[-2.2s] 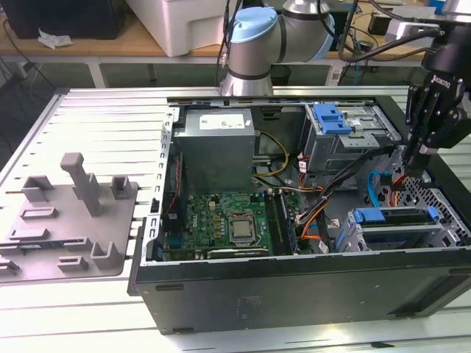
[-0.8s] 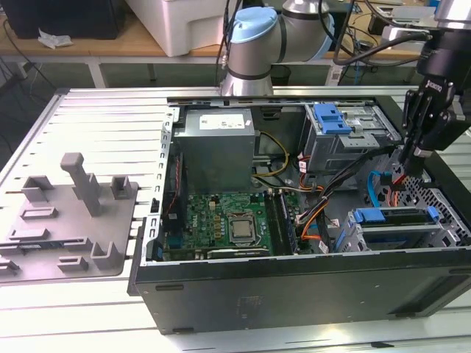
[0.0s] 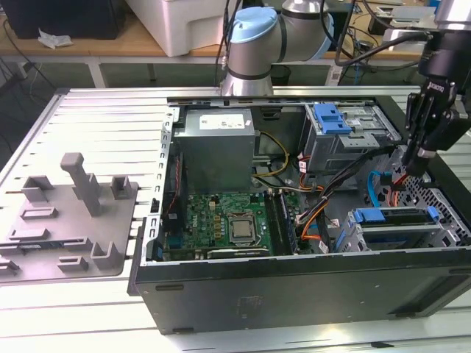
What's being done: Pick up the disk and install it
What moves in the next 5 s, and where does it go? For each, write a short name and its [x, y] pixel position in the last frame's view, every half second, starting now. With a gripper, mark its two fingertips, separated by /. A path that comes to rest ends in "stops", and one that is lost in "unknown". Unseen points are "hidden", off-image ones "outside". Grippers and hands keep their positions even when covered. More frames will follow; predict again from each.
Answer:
black SATA power connector: [411, 174] [410, 173] [409, 173] [409, 172] [407, 173] [405, 174] [401, 174] [398, 174] [396, 175] [397, 173] [398, 171]
gripper: [412, 164]/[417, 170] [413, 168]/[418, 173] [410, 163]/[415, 168] [410, 164]/[415, 168] [410, 164]/[415, 169] [411, 166]/[412, 168] [409, 166]/[410, 168] [403, 167]/[404, 168] [400, 167]/[402, 169] [401, 165]/[403, 167] [404, 162]/[405, 164]

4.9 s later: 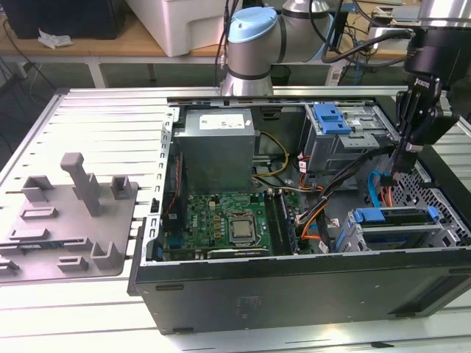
black SATA power connector: [398, 171] [399, 171] [400, 171] [401, 171] [401, 172] [402, 174] [404, 178] [405, 180] [405, 182] [406, 184] [407, 186]
gripper: [404, 162]/[405, 164] [404, 161]/[406, 163] [406, 162]/[407, 164] [406, 163]/[408, 165] [406, 165]/[409, 167] [406, 166]/[409, 169] [408, 170]/[411, 173] [408, 173]/[410, 176] [408, 176]/[410, 178] [409, 178]/[411, 181] [410, 182]/[412, 185]

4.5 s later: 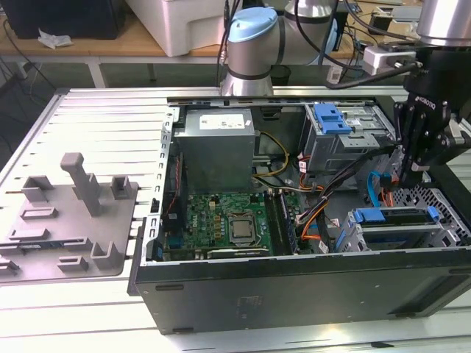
black SATA power connector: [406, 184] [407, 186] [408, 189] [408, 191] [409, 193] [410, 195] [410, 196] [411, 198] [412, 201] stops
gripper: [409, 178]/[411, 181] [410, 182]/[412, 185] [411, 185]/[413, 188] [412, 189]/[415, 193] [412, 189]/[415, 193] [413, 192]/[416, 195] [414, 192]/[417, 195] [414, 193]/[417, 196] [417, 197]/[420, 201] stops

